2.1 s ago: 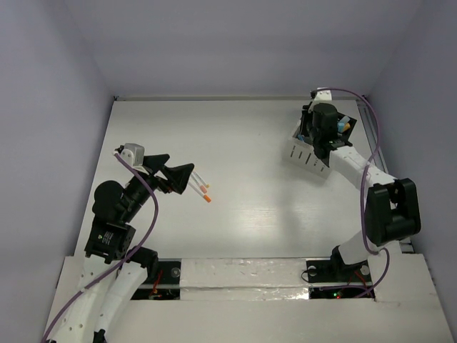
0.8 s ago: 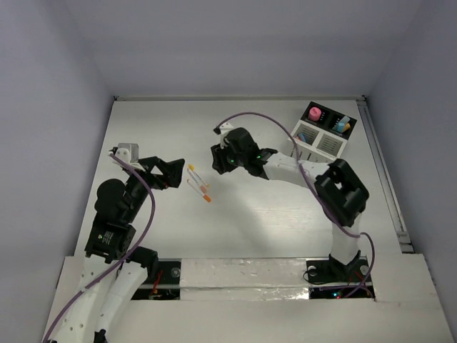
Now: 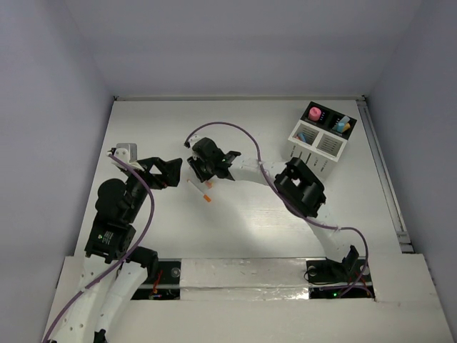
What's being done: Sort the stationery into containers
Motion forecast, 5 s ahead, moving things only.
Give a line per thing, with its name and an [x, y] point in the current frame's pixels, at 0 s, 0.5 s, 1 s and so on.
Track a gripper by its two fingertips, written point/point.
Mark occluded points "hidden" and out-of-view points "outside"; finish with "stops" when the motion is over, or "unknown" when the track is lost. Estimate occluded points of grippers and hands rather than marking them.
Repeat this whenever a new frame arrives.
right gripper: [199, 179]/[193, 164] [198, 178]/[192, 162] [198, 177]/[191, 161] [197, 175]/[191, 161] [196, 174]/[191, 161] [200, 172]/[196, 158] [204, 171]/[201, 155] stops

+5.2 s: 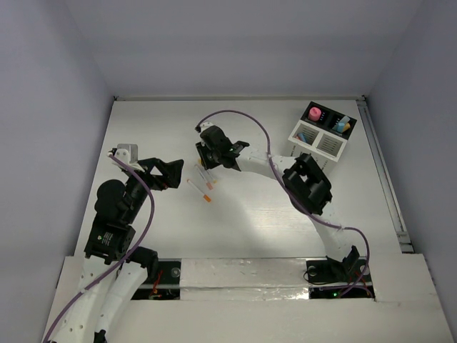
white marker with yellow cap: [206, 171] [206, 171] [216, 169] [236, 169] hidden hidden hidden [334, 149] stops
white marker with peach cap: [204, 177] [204, 177] [204, 177] [204, 177] [204, 177] [204, 177] [204, 177] [204, 177] [204, 177] [204, 176] [244, 162]
right gripper: [204, 169]/[200, 153] [204, 171]/[199, 155] [211, 168]/[209, 160] [232, 167]/[231, 158] [317, 131]/[320, 126] [327, 133]/[332, 129] [316, 142]/[328, 132] [246, 164]/[249, 146] [209, 178]/[204, 158] [199, 178]/[196, 166] [239, 162]/[239, 155]

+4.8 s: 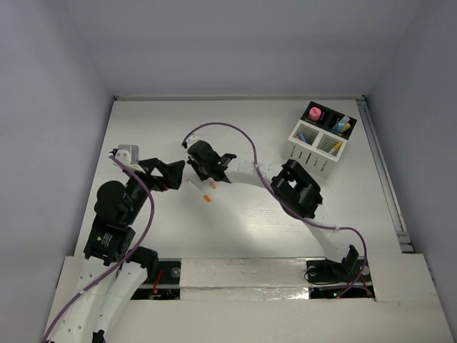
white marker with peach cap: [206, 177] [300, 139] [334, 126] [331, 127] hidden hidden [323, 141] [323, 141] hidden [323, 141] hidden
white marker with orange cap: [199, 191] [199, 191] [199, 191] [199, 191] [199, 191] [199, 191] [199, 191] [205, 190] [266, 155] [326, 125] hidden
right gripper: [201, 178]/[199, 169] [297, 139]/[300, 133] [331, 127]/[336, 122] [326, 134]/[333, 128] [314, 136]/[324, 125] [265, 155]/[269, 139] [200, 192]/[193, 173] [199, 194]/[193, 180] [261, 156]/[262, 148] [322, 126]/[327, 119] [324, 135]/[331, 128]

